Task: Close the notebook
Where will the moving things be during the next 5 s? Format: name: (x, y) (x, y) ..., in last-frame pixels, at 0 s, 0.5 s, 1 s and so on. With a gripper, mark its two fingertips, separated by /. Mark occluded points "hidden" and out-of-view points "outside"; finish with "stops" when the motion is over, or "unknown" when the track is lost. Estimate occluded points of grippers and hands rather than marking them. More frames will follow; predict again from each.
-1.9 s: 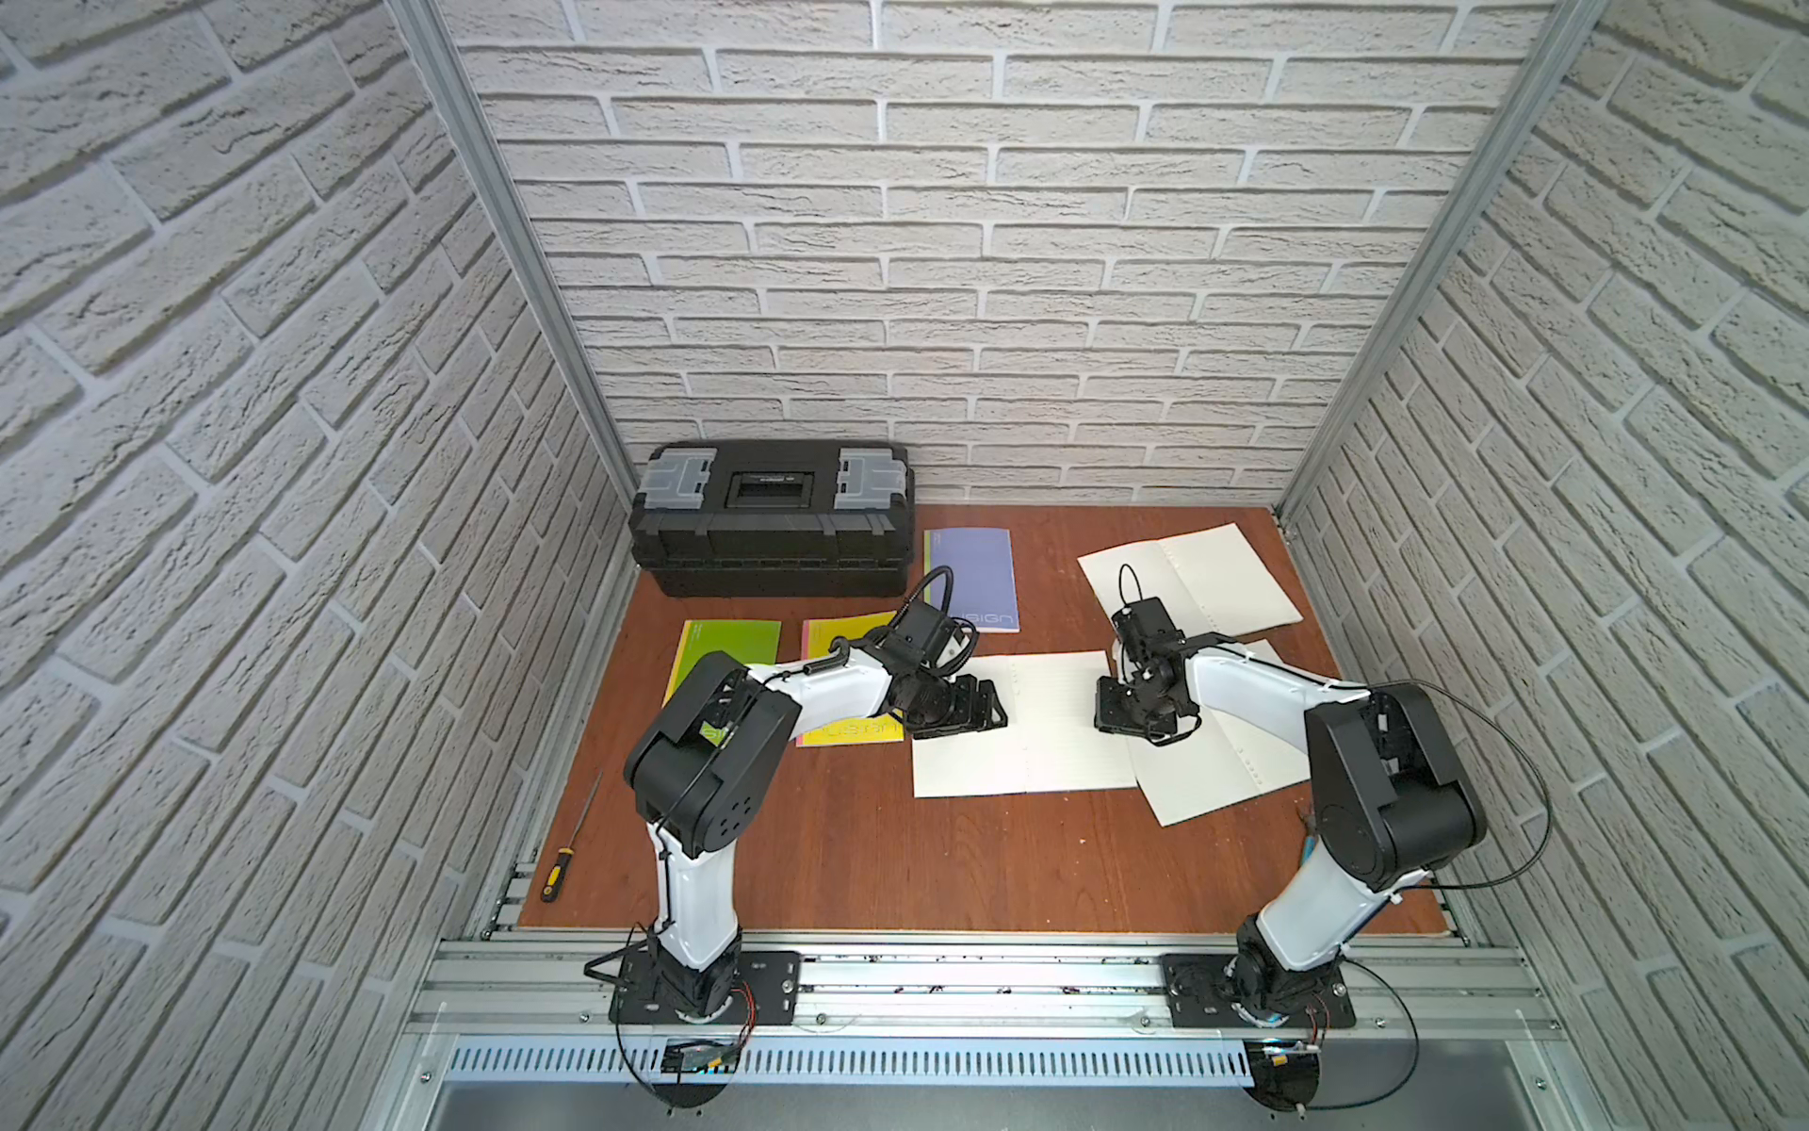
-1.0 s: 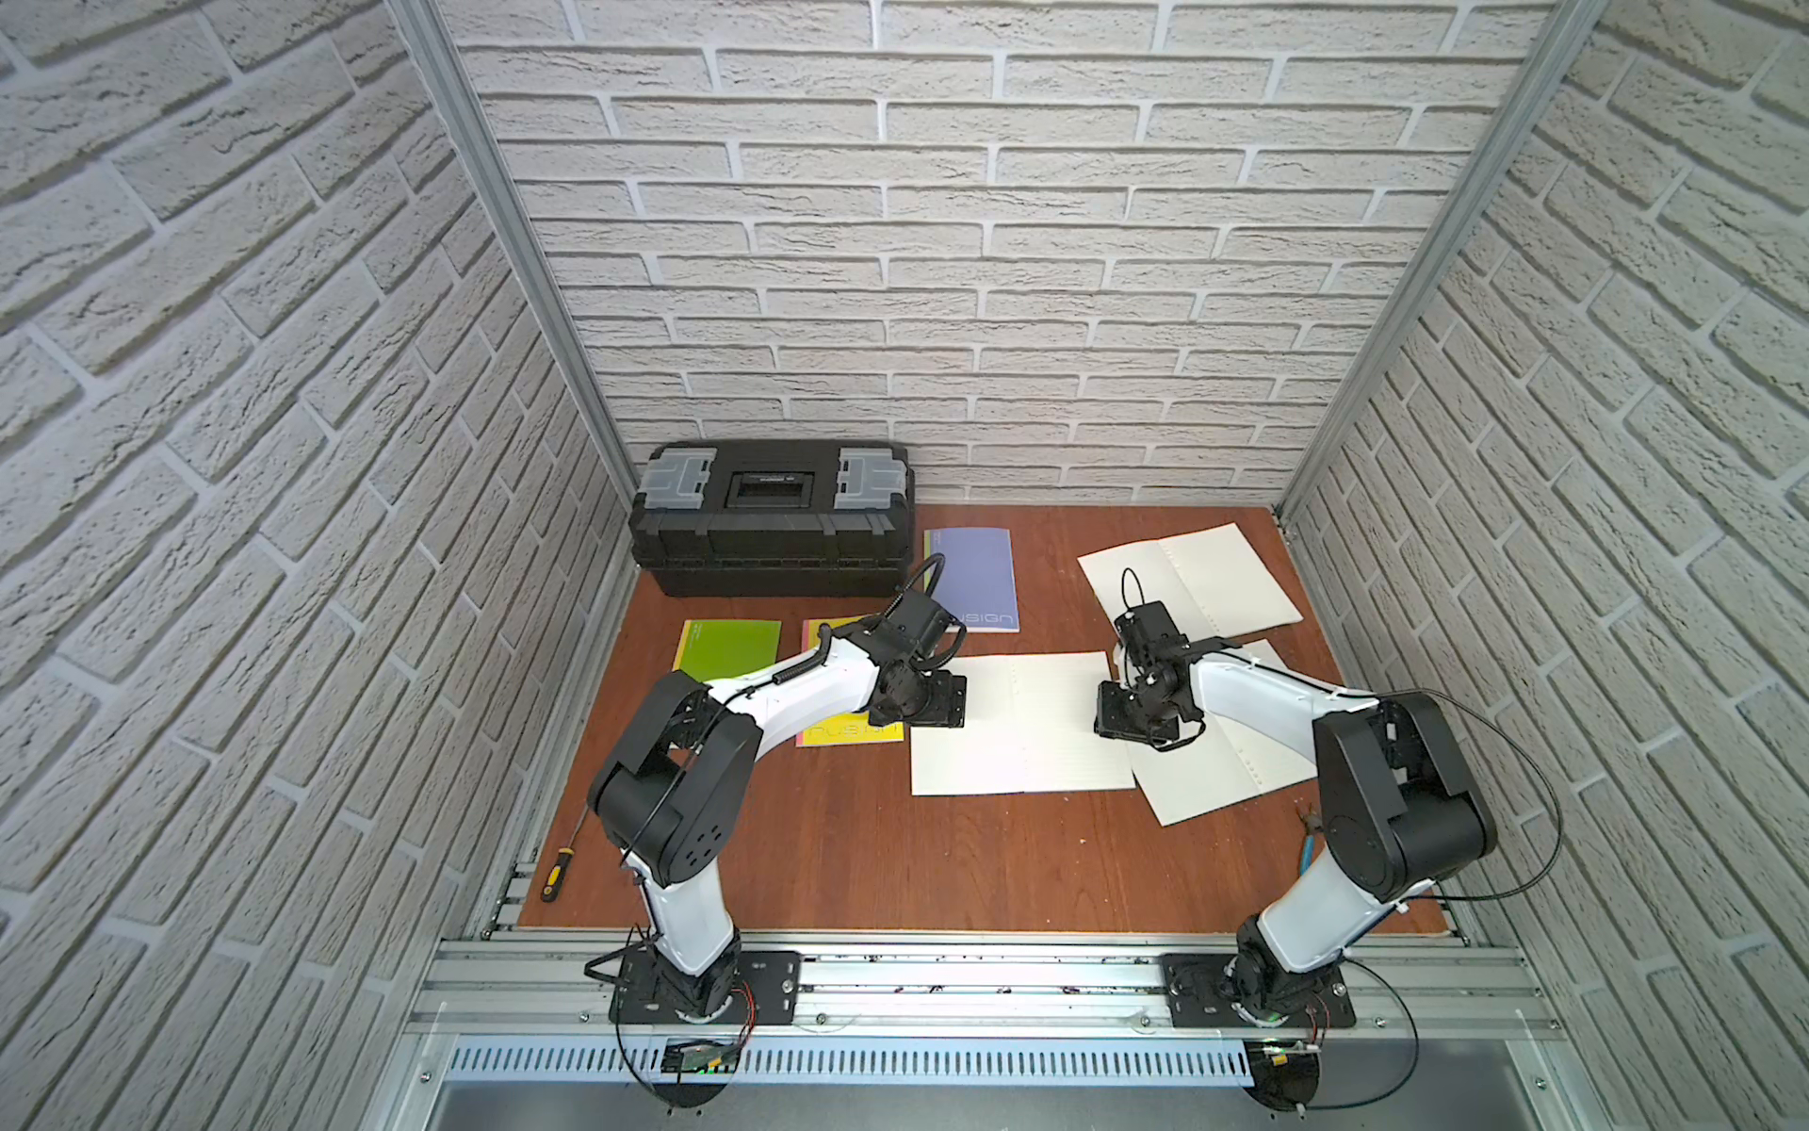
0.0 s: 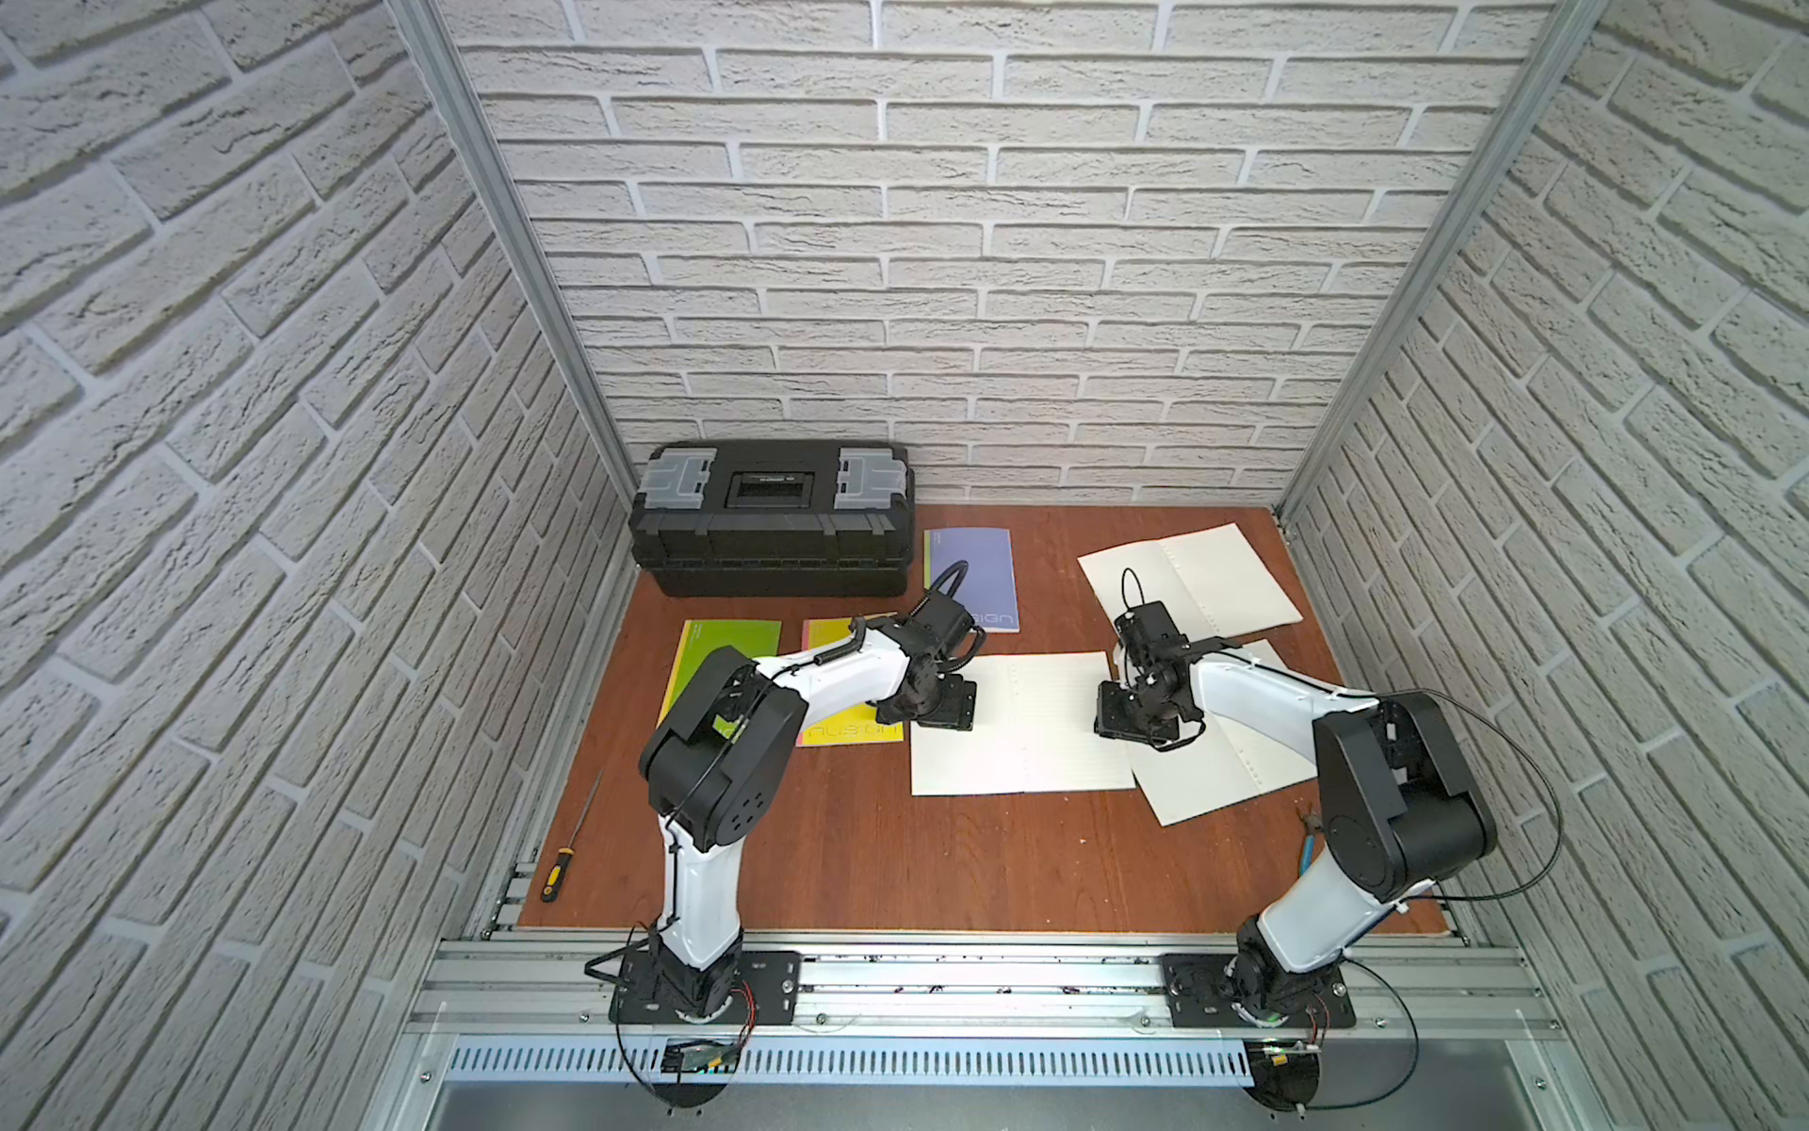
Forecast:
purple-covered nusign notebook: (1023, 721) (1023, 721) (1029, 717) (1034, 712) (1040, 709) stops
robot's left gripper: (908, 716)/(964, 721) (909, 717)/(965, 721) (915, 717)/(972, 720) (934, 711)/(990, 711) (961, 710)/(1013, 706) (979, 716)/(1025, 710) (981, 724)/(1024, 718) (983, 729)/(1024, 721) (982, 729)/(1023, 719) stops

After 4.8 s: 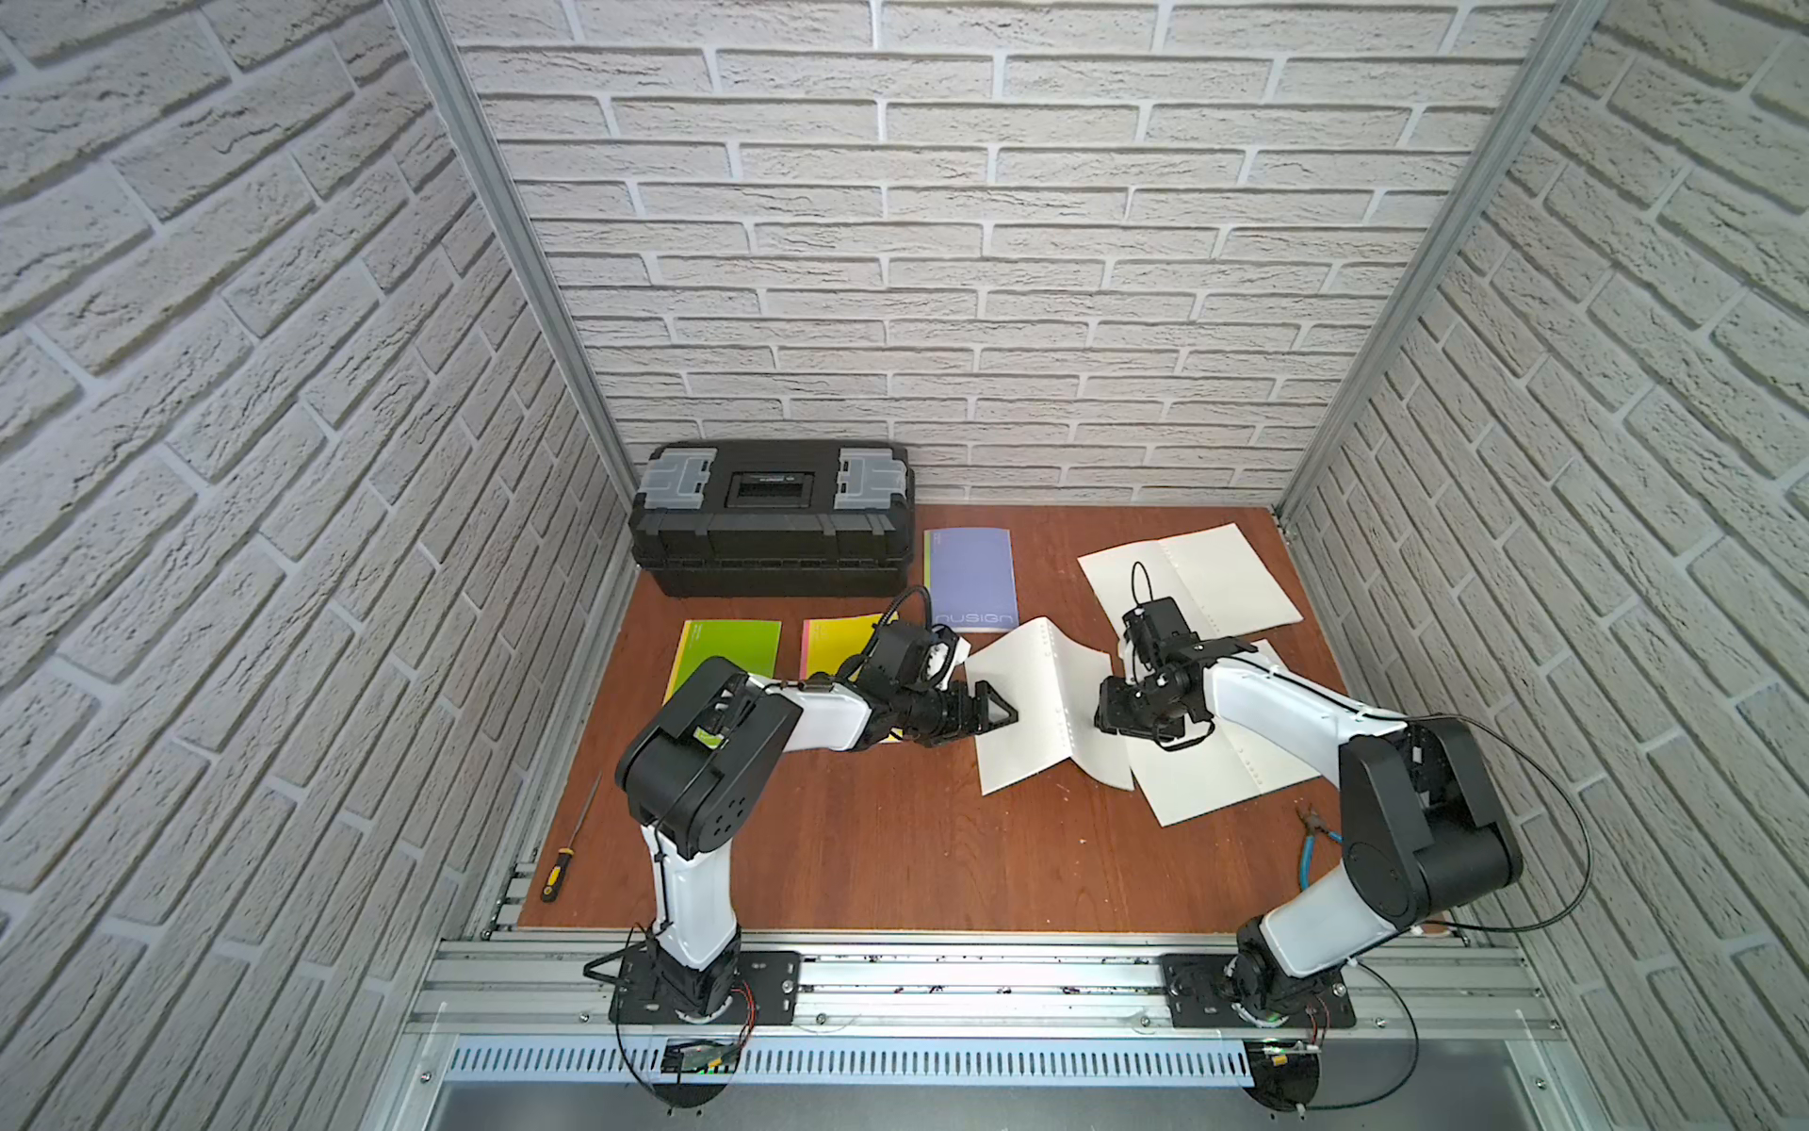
robot's left gripper: (975, 730)/(1014, 718) (958, 733)/(999, 720) (953, 734)/(995, 722) (951, 735)/(993, 723) (947, 737)/(990, 725) (941, 741)/(986, 730) (946, 743)/(994, 735) (947, 741)/(995, 734) (950, 739)/(999, 733) (950, 739)/(999, 732) (928, 760)/(988, 759)
robot's right gripper: (1096, 722)/(1127, 727) (1093, 722)/(1123, 727) (1087, 715)/(1118, 721) (1070, 711)/(1111, 716) (1042, 770)/(1085, 775) (1055, 728)/(1103, 735) (1115, 722)/(1159, 729) stops

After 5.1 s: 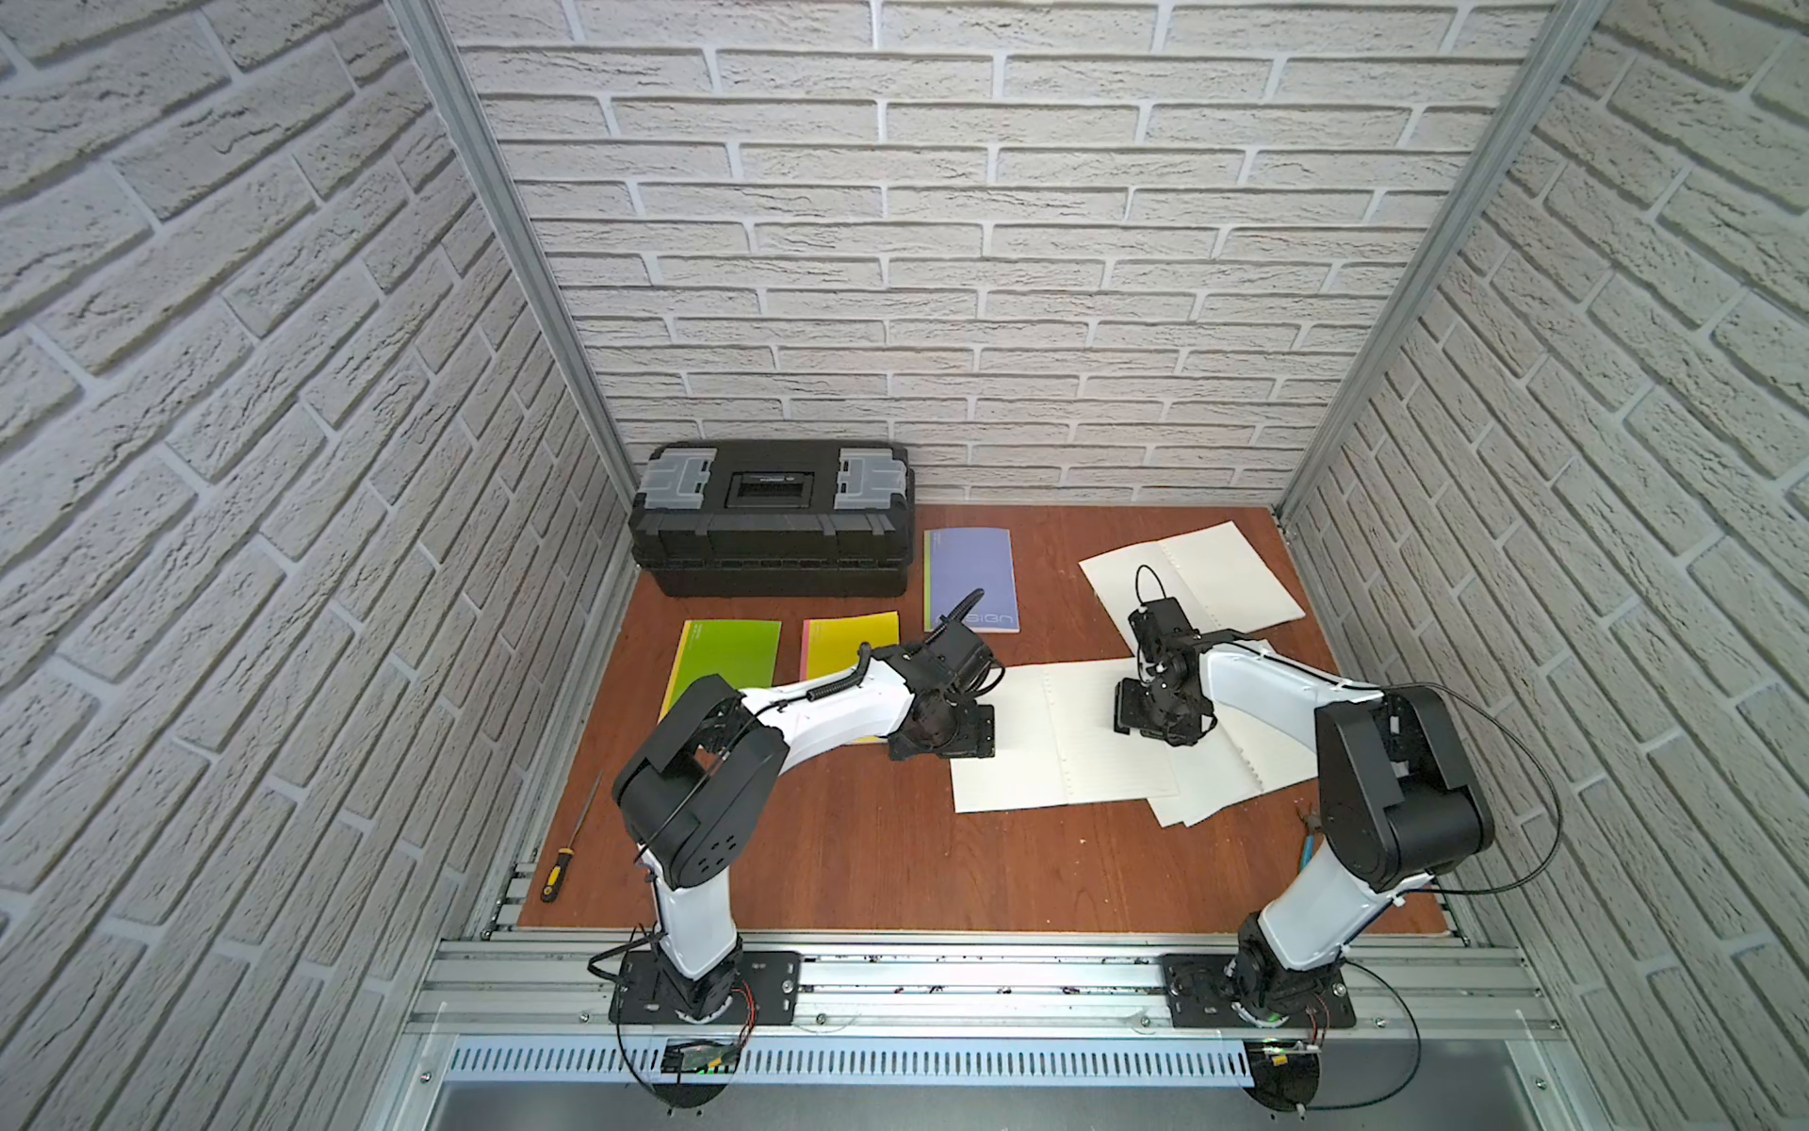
robot's left gripper: (921, 760)/(982, 758) (926, 746)/(989, 744) (934, 744)/(997, 743) (942, 747)/(1004, 745) (953, 745)/(1016, 744) (956, 745)/(1017, 739) (979, 739)/(1037, 729) (976, 742)/(1033, 731) (976, 741)/(1034, 730) (968, 743)/(1027, 733) (938, 743)/(1000, 738)

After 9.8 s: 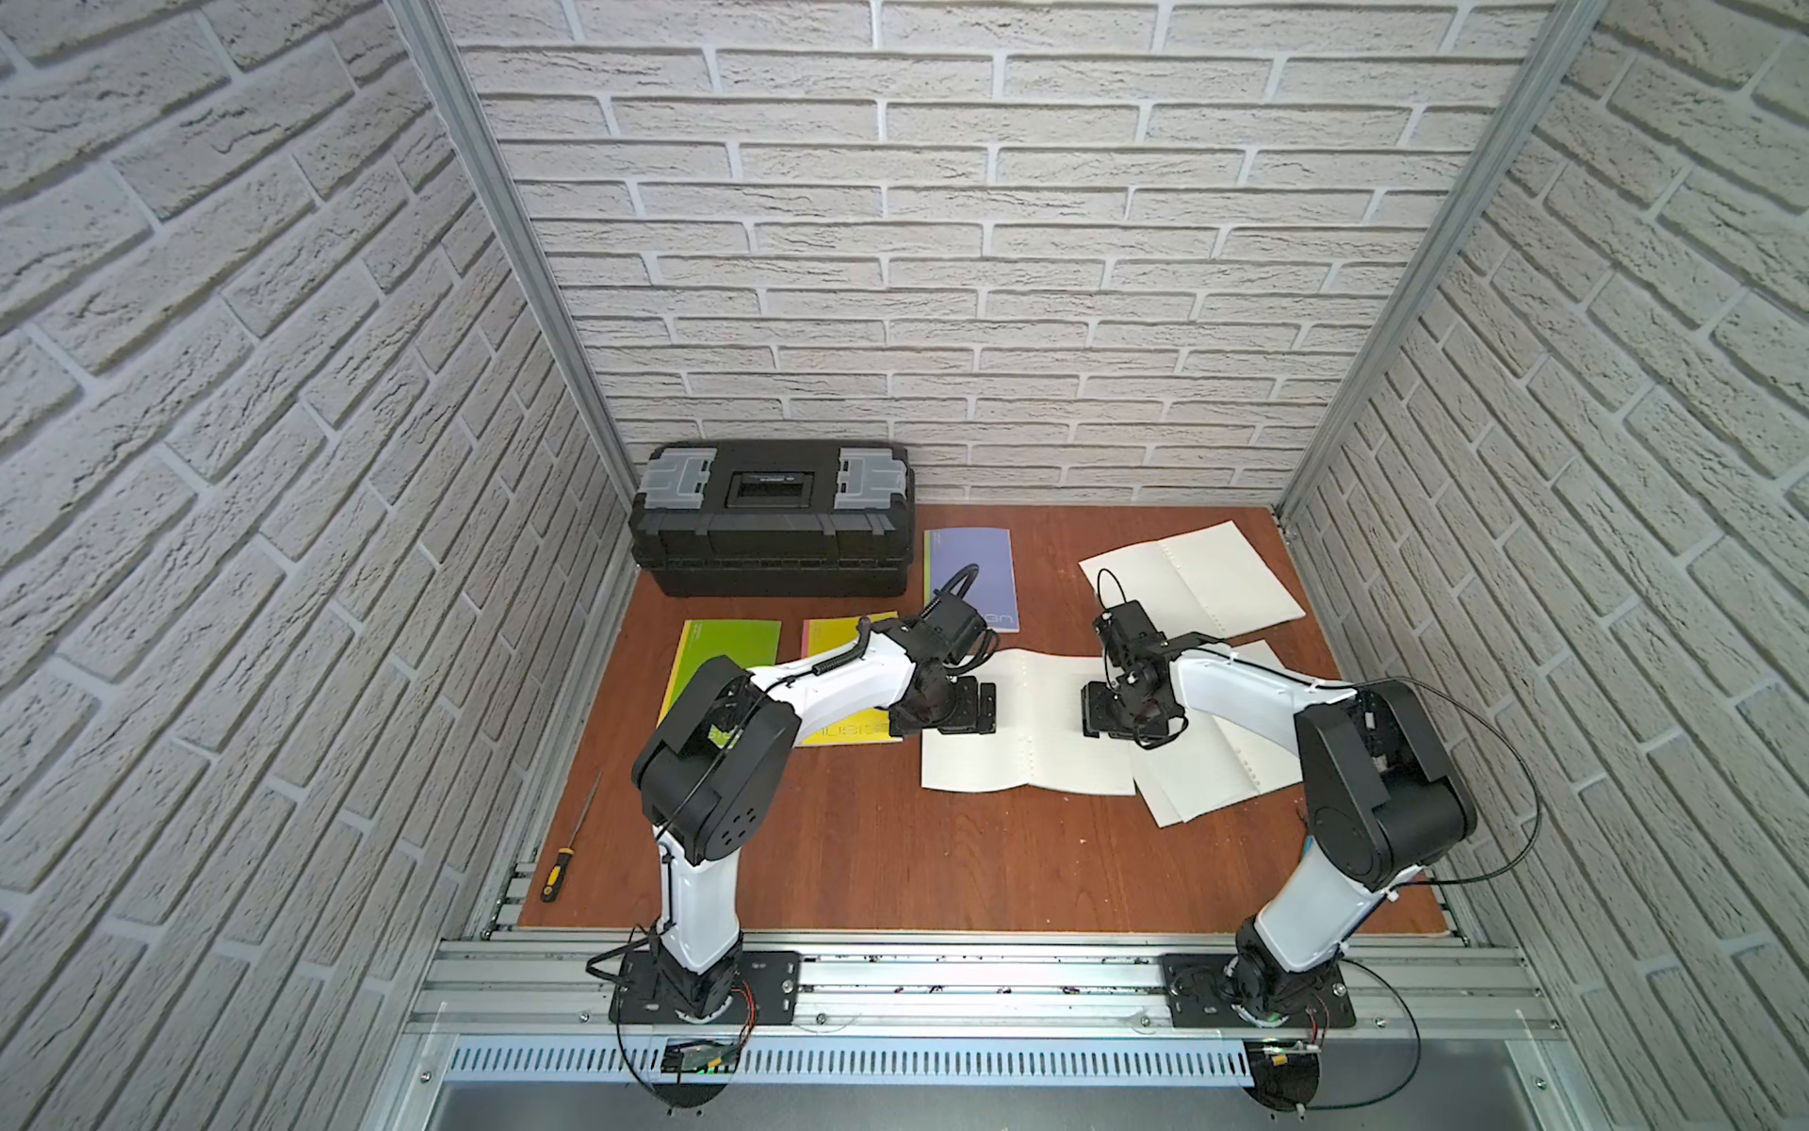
open white-paged notebook: (1215, 727) (1215, 727) (1215, 727) (1215, 727) (1213, 727) (1210, 729) (1190, 731) (1178, 732) stops
robot's left gripper: (926, 730)/(990, 728) (927, 732)/(990, 727) (930, 727)/(992, 720) (933, 718)/(994, 709) (942, 721)/(999, 710) (953, 715)/(987, 709) (938, 711)/(967, 705) (924, 707)/(961, 699) (948, 700)/(988, 693) (985, 706)/(1022, 701) (1002, 711)/(1038, 707)
robot's right gripper: (1084, 728)/(1122, 732) (1084, 728)/(1122, 732) (1084, 728)/(1122, 732) (1084, 728)/(1122, 732) (1083, 729)/(1120, 733) (1081, 729)/(1118, 733) (1056, 730)/(1092, 732) (1044, 732)/(1080, 733) (1033, 732)/(1069, 735) (1054, 718)/(1093, 725) (1087, 702)/(1128, 711)

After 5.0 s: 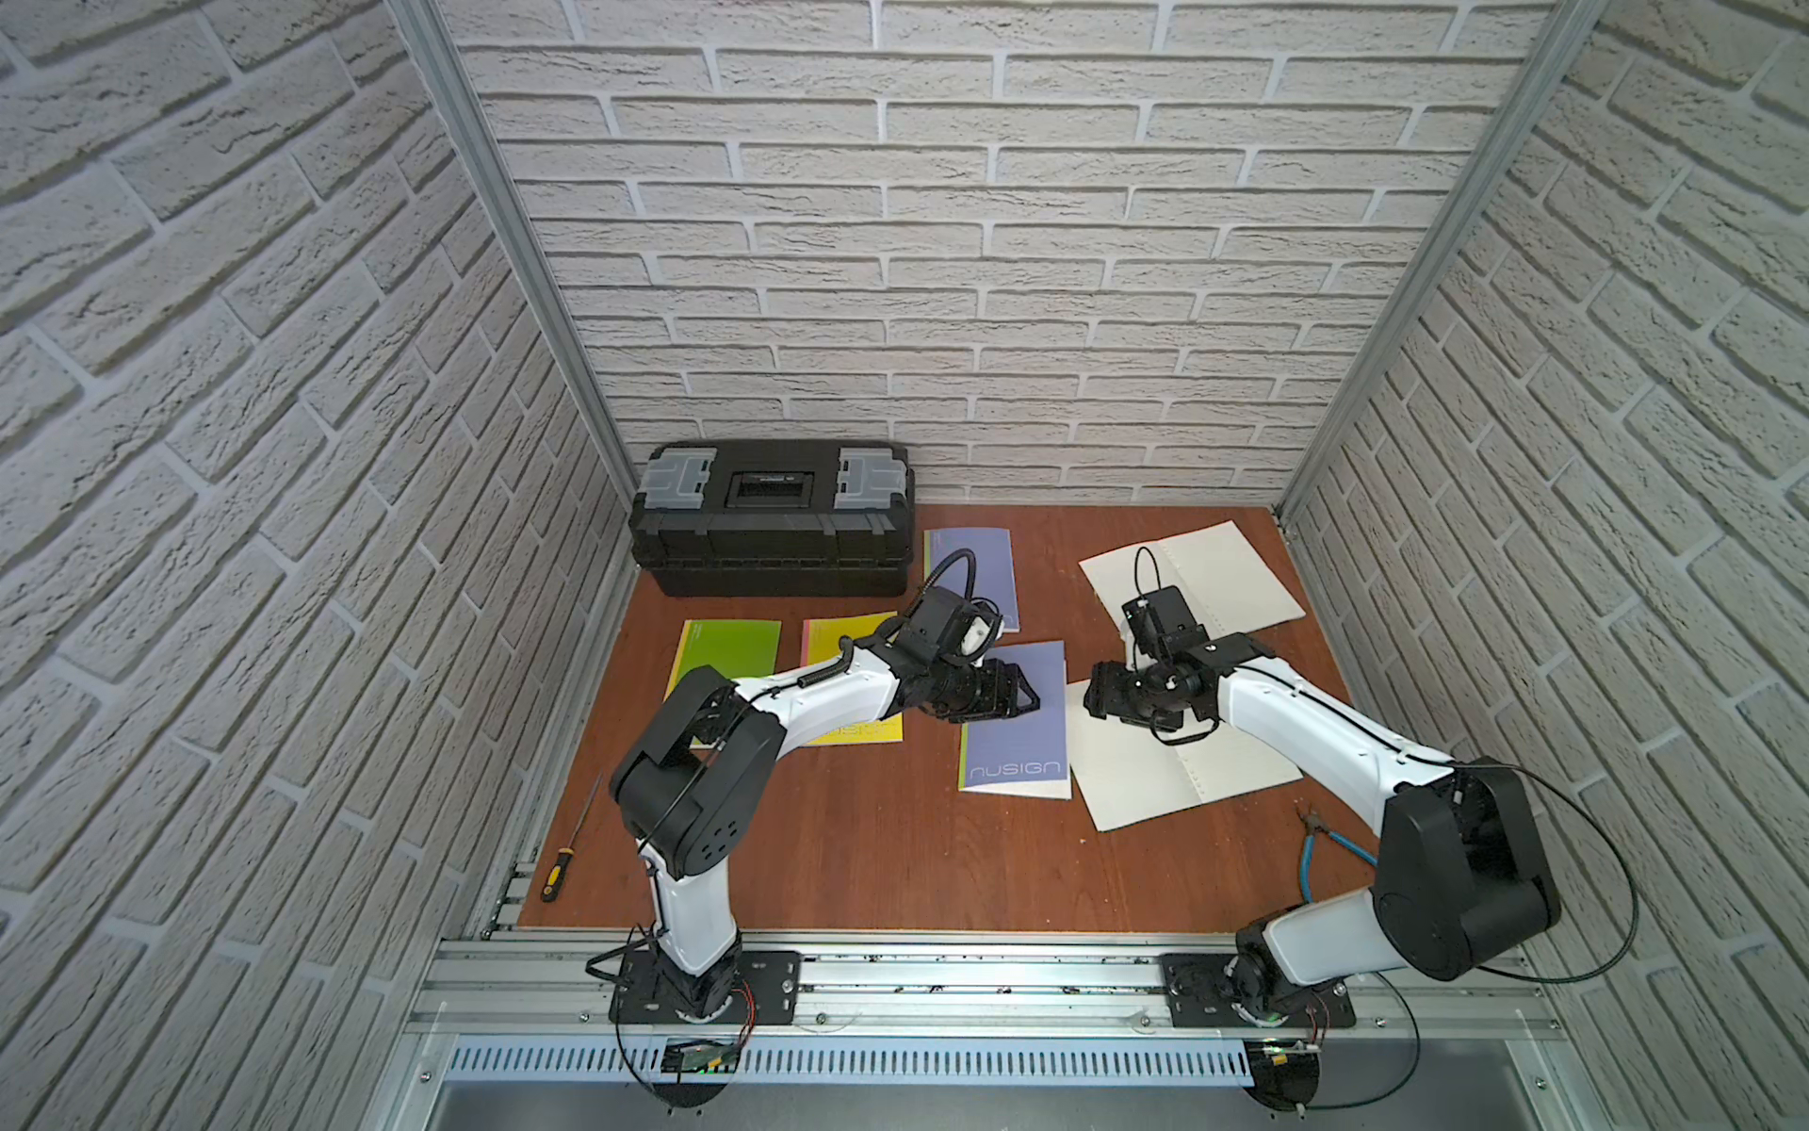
purple-covered nusign notebook: (1015, 721) (1015, 727) (1015, 727) (1015, 727) (1015, 727) (1010, 725) (1000, 718) (987, 706) (977, 694) stops
robot's left gripper: (1002, 711)/(1038, 707) (986, 727)/(1025, 729) (977, 728)/(1013, 734) (949, 721)/(987, 726) (953, 727)/(986, 730) (957, 734)/(981, 736) (947, 730)/(971, 731) (934, 722)/(958, 721) (923, 711)/(948, 710) (921, 700)/(945, 699) (913, 700)/(945, 699)
robot's right gripper: (1087, 702)/(1128, 711) (1080, 713)/(1118, 720) (1069, 720)/(1096, 725) (1061, 730)/(1079, 734) (1056, 732)/(1068, 734) (1050, 730)/(1060, 732) (1038, 723)/(1048, 725) (1023, 706)/(1033, 708) (1011, 691)/(1020, 692) stops

